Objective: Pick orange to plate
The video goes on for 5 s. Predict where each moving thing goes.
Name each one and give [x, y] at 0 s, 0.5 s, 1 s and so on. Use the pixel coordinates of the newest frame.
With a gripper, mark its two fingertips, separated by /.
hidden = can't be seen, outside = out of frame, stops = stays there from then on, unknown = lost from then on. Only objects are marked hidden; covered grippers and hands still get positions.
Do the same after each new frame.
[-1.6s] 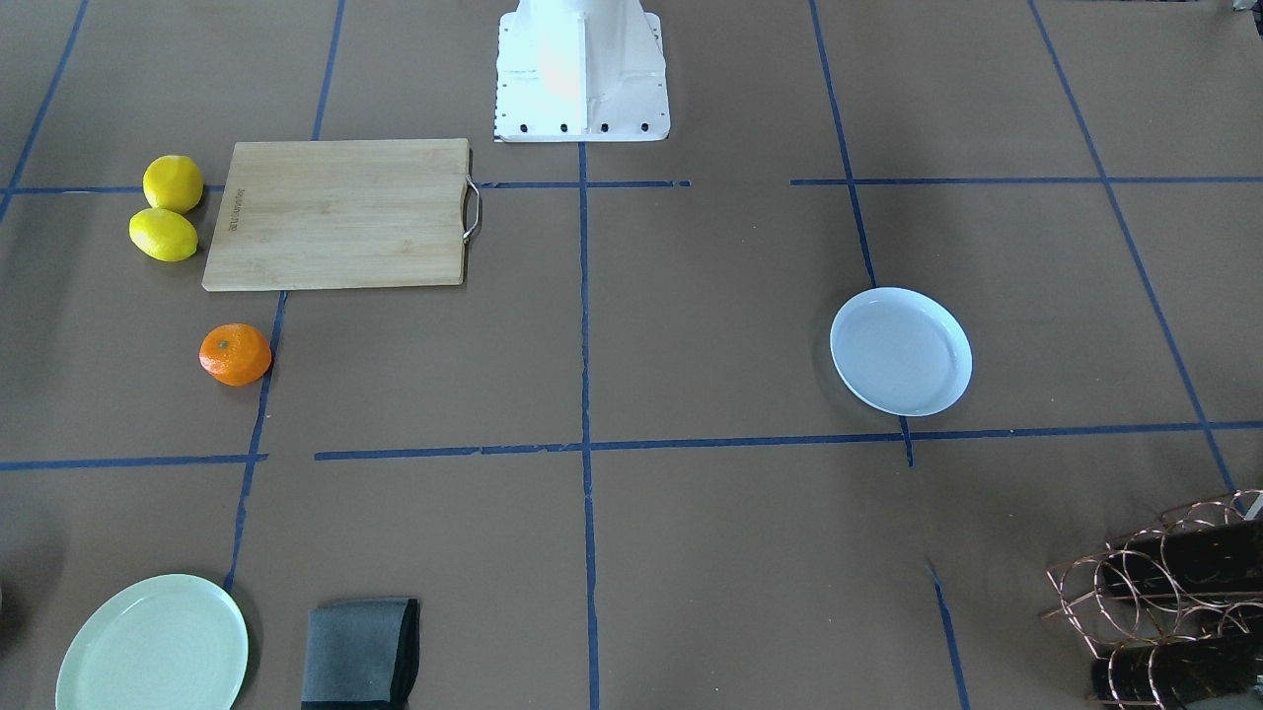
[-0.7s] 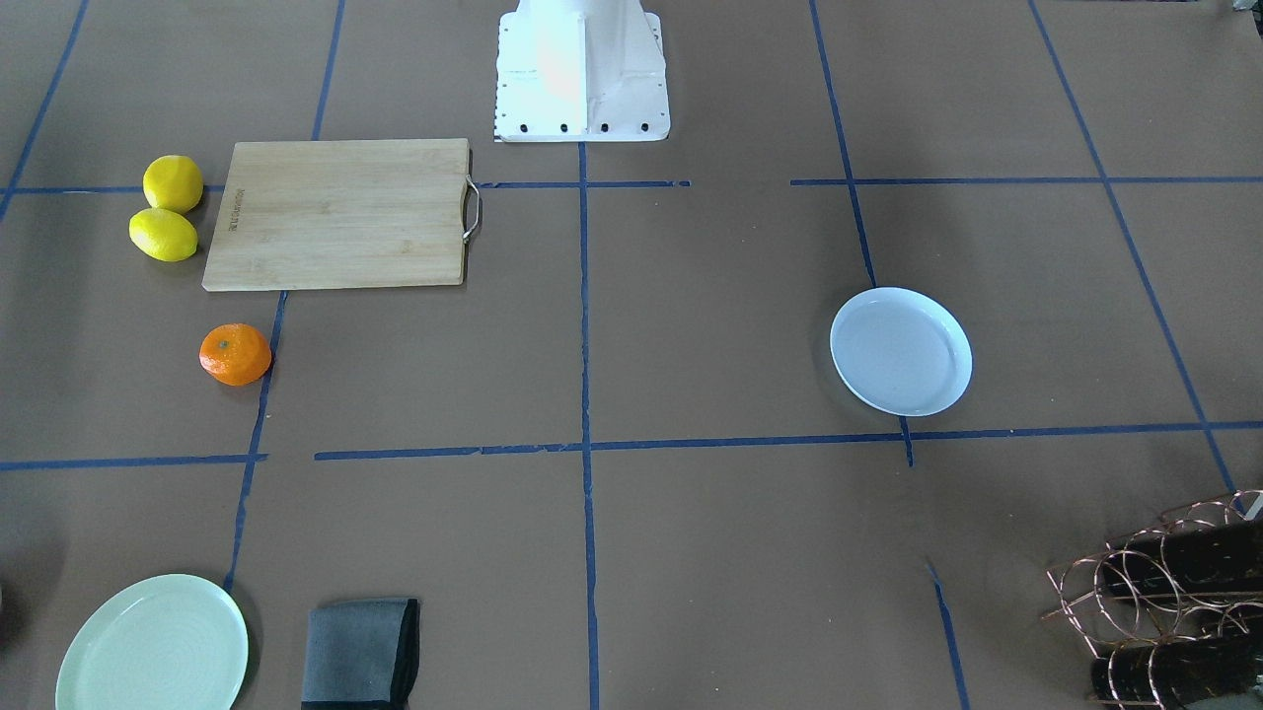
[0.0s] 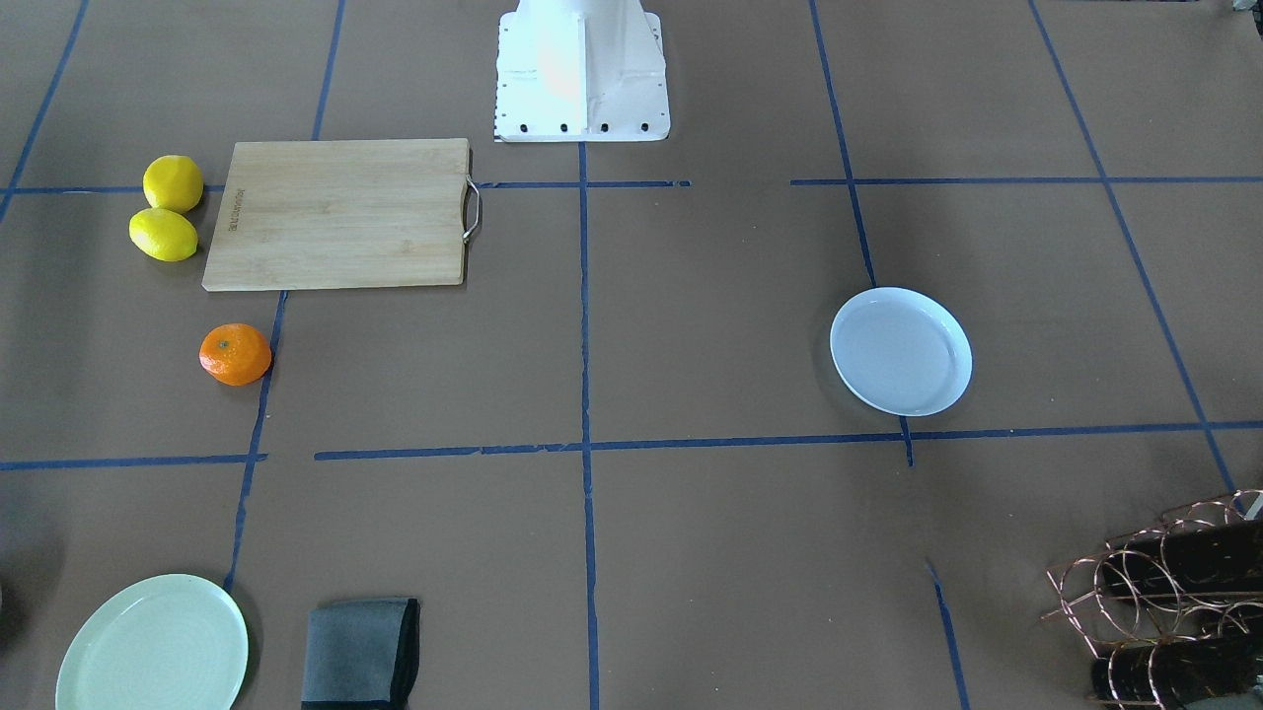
pale blue plate: [900, 351] [900, 351] [900, 351] [900, 351] [890, 352] [875, 353] [816, 356] [716, 363] [615, 369] [589, 371] [588, 371]
robot's left gripper: outside [1236, 338]/[1153, 313] [1084, 358]/[1019, 354] [1010, 354]/[965, 356] [980, 352]/[946, 354] [950, 351]/[948, 351] [883, 364]/[881, 364] [751, 378]/[749, 378] [664, 368]/[662, 368] [668, 365]/[648, 365] [805, 357]/[734, 344]

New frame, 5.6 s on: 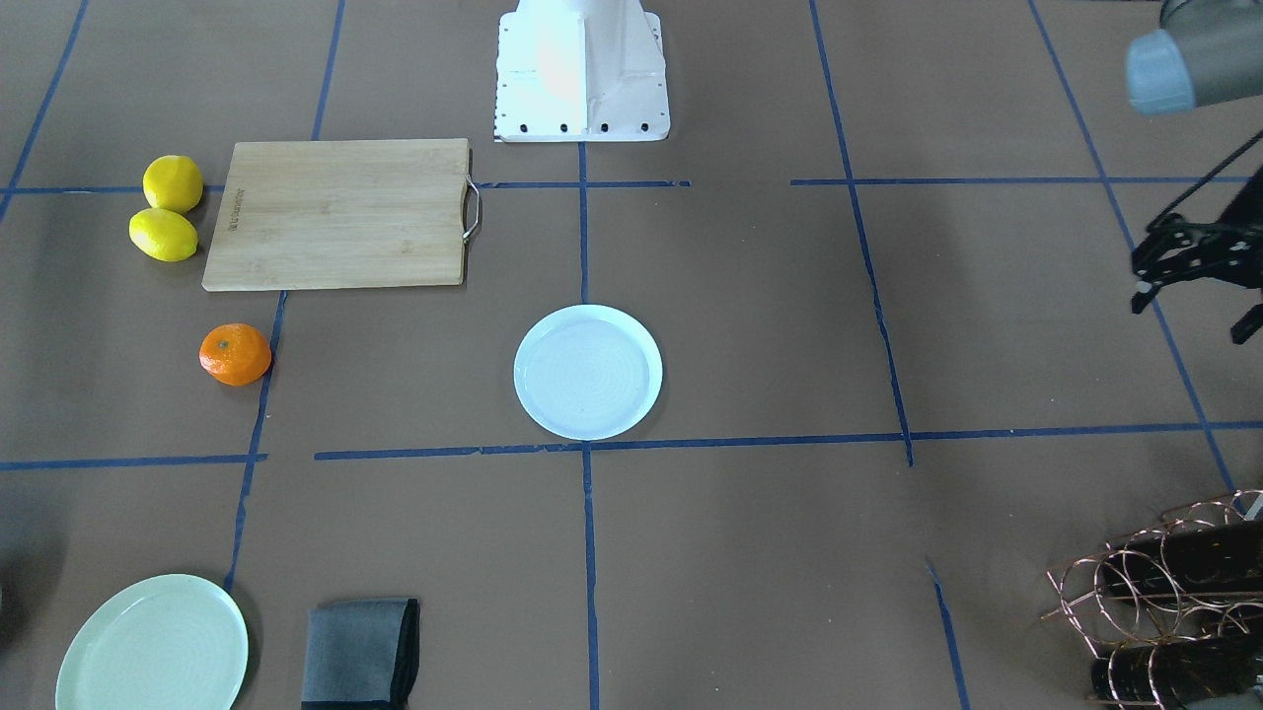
orange fruit: [235, 355] [235, 355] [235, 355] [235, 355] [235, 355] [240, 355] [314, 356] [388, 357] [459, 357] [528, 358] [588, 359]
robot's left gripper: [1233, 338]/[1142, 309] outside outside stops
robot's right gripper: outside outside [140, 365]/[46, 395] [254, 372]/[172, 393] [264, 361]/[187, 380] [273, 358]/[197, 377] [277, 362]/[206, 380] [365, 364]/[306, 379] [564, 379]/[506, 384] [614, 377]/[559, 379] [622, 370]/[558, 371]

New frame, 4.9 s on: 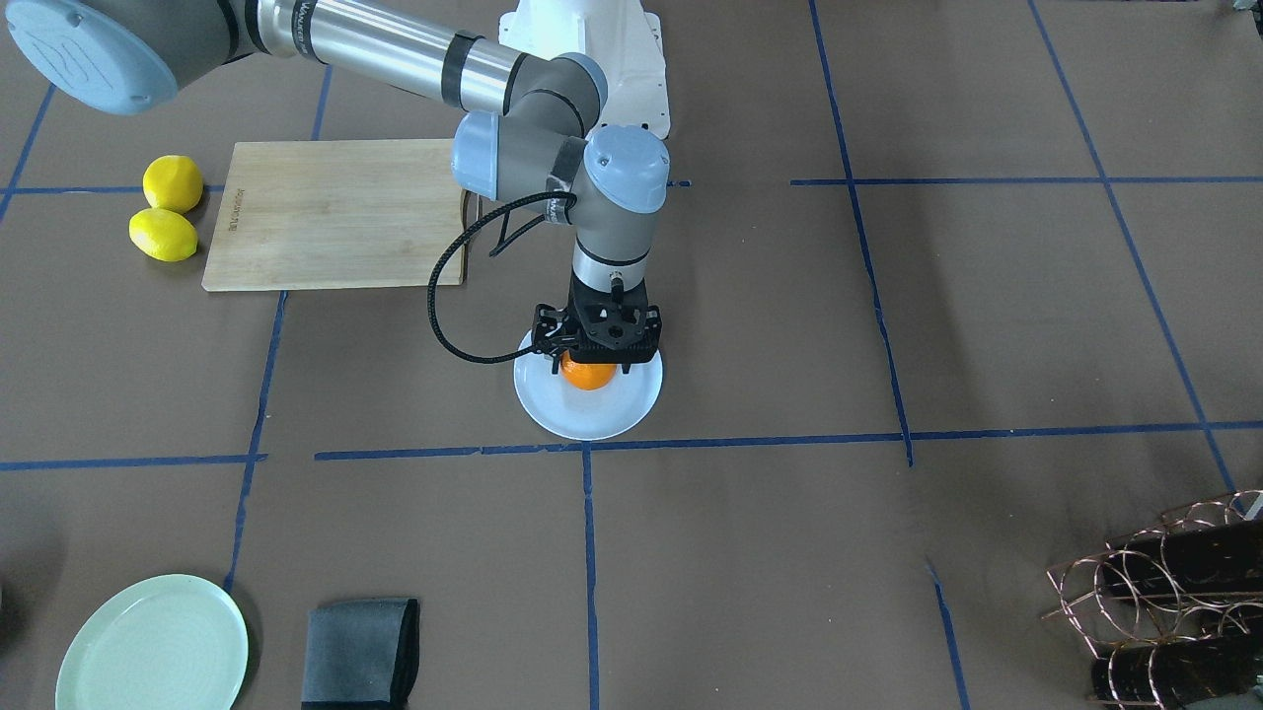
robot's right gripper: [620, 372]/[560, 372] [617, 381]/[546, 383] [450, 420]/[361, 438] [110, 420]/outside outside outside outside stops

